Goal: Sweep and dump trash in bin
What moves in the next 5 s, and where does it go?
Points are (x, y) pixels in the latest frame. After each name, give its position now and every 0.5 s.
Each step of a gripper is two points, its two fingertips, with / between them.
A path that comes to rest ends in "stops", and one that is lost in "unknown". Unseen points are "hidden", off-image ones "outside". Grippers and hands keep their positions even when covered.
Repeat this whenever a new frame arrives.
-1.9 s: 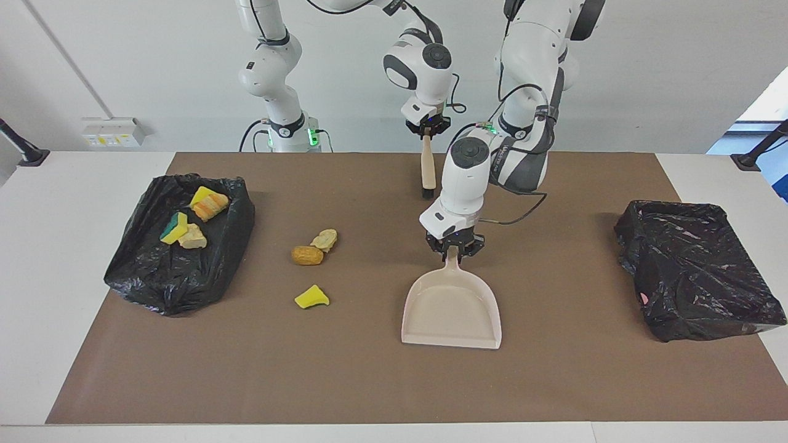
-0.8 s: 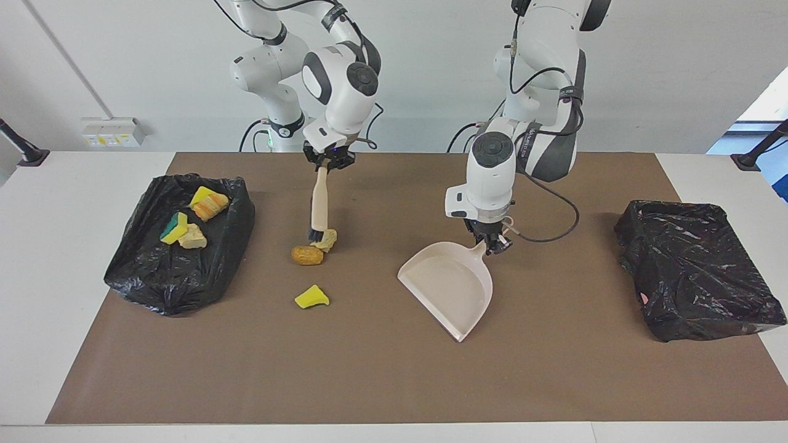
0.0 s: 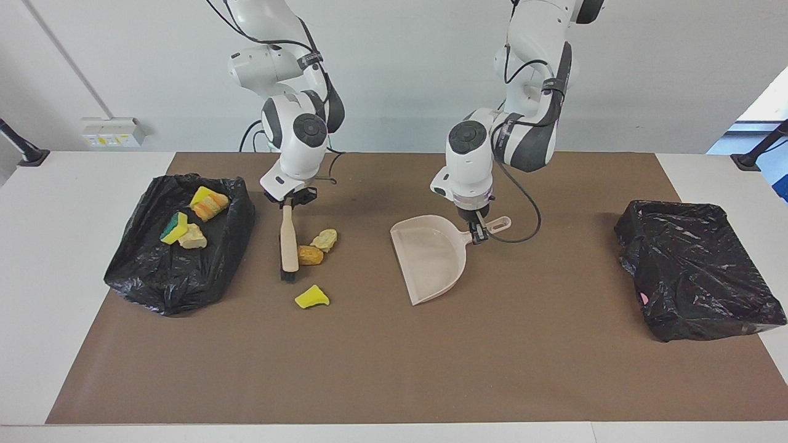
beige dustpan: (432, 255) (426, 240) (422, 235) stops
beige hand brush: (288, 241) (312, 237) (353, 228) (396, 220) (381, 222) (370, 227) (284, 275) (281, 288) (328, 276) (379, 255) (410, 240)
orange-brown bread roll: (309, 255) (333, 253) (373, 249) (430, 251) (432, 252) stops
pale yellow food piece: (324, 239) (340, 233) (373, 228) (427, 225) stops
yellow and green sponge piece: (311, 297) (311, 297) (311, 297) (311, 297) (311, 297) (311, 297) (311, 297) (316, 295) (353, 286) (390, 279) (404, 273)
robot's left gripper: (472, 234)/(476, 243) (467, 225)/(470, 234) (461, 219)/(464, 227) stops
robot's right gripper: (283, 207)/(291, 207) (306, 202)/(315, 202) (346, 195)/(355, 193) (391, 184)/(398, 182) (385, 184)/(393, 181) (316, 212)/(326, 211) (229, 248)/(240, 246) (258, 256)/(268, 253) (309, 238)/(318, 235) (370, 218)/(378, 214) (395, 203)/(403, 200)

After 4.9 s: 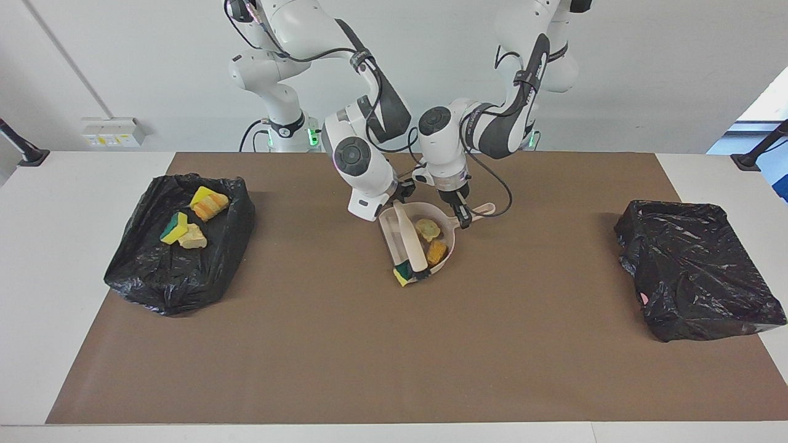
beige dustpan: (419, 237) (420, 238) (437, 242) (467, 239) (508, 232) (568, 224) (656, 214) (697, 222) (729, 227) (744, 226) (750, 221)
beige hand brush: (410, 240) (408, 239) (380, 231) (376, 215) (389, 197) (398, 187) (396, 183) (393, 181) stops
orange-brown bread roll: (436, 251) (437, 252) (451, 258) (481, 257) (523, 250) (589, 242) (682, 233) (723, 241) (741, 250) (702, 261) (670, 268)
pale yellow food piece: (427, 229) (428, 229) (444, 232) (473, 230) (515, 223) (574, 215) (661, 204) (703, 212) (724, 220) (692, 236) (670, 249)
yellow and green sponge piece: (404, 273) (405, 273) (420, 270) (450, 264) (491, 257) (555, 250) (647, 239) (683, 247) (705, 252) (695, 262) (687, 273)
robot's left gripper: (460, 220)/(464, 228) (462, 221)/(466, 229) (471, 226)/(476, 234) (505, 226)/(510, 235) (590, 210)/(596, 219) (649, 199)/(658, 209) (707, 194)/(718, 203) (769, 203)/(780, 213) outside outside outside
robot's right gripper: (393, 204)/(401, 201) (391, 198)/(400, 196) (366, 188)/(375, 185) (367, 183)/(376, 183) (397, 155)/(405, 155) (393, 155)/(401, 155) (393, 155)/(401, 155) (390, 156)/(404, 156) (383, 159)/(412, 159) (362, 187)/(394, 186) (305, 213)/(339, 213)

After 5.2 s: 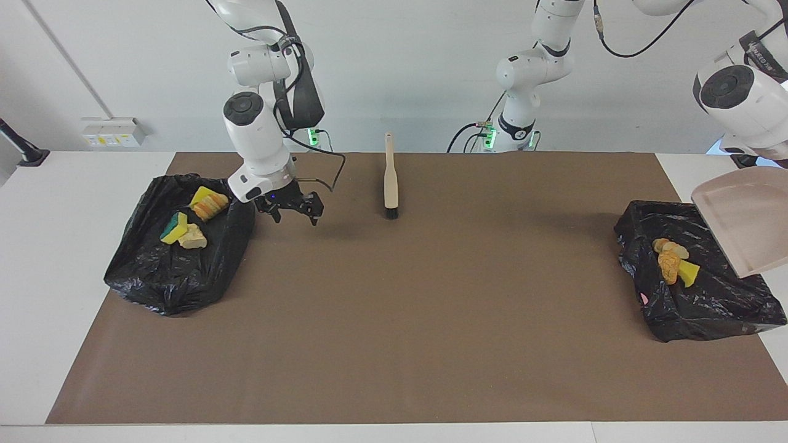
beige dustpan: (749, 218) (660, 236) (586, 258) (538, 271) (493, 279) (433, 288) (421, 294) stops
robot's left gripper: outside (713, 198)/(725, 207) (614, 216)/(627, 222) (527, 232)/(539, 235) (469, 234)/(481, 236) (431, 241)/(443, 242) (418, 247)/(430, 248) (416, 248)/(435, 250) (436, 240)/(473, 239) (502, 231)/(540, 228) (565, 204)/(607, 203)
robot's right gripper: (281, 221)/(315, 223) (237, 225)/(272, 227) (201, 182)/(242, 184) (182, 144)/(225, 146) (179, 146)/(223, 147) stops

